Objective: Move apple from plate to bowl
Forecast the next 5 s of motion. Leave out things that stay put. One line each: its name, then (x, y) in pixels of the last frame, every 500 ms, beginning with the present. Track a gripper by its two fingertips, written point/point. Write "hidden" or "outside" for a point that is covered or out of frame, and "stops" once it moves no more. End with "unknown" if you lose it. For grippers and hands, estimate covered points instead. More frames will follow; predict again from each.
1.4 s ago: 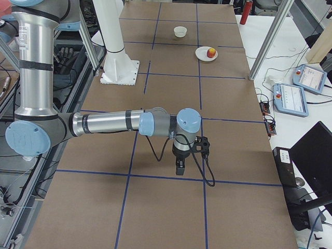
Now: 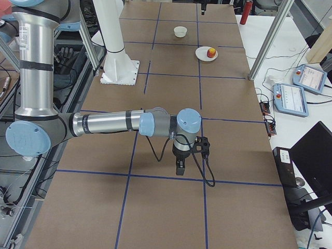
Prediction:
red-yellow apple: (211, 53) (211, 53) (211, 53) (211, 53) (211, 53) (212, 52) (210, 48) (200, 34) (190, 20) (186, 20) (184, 23)
right gripper: (203, 15)/(203, 11) (207, 28)/(207, 23) (211, 40)/(211, 36) (215, 53)/(215, 48) (213, 56)/(213, 51) (212, 56)/(212, 52) (208, 52)/(208, 48) (198, 38)/(198, 34) (188, 24)/(188, 21) (184, 25)/(184, 21) (182, 27)/(182, 23)

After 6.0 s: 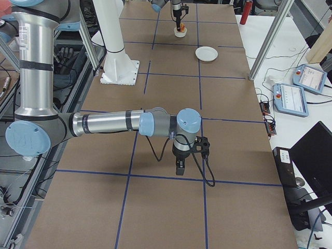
right gripper: (178, 32)/(179, 28) (183, 27)/(183, 23) (188, 23)/(188, 18) (191, 19)/(191, 15) outside outside outside outside outside outside outside

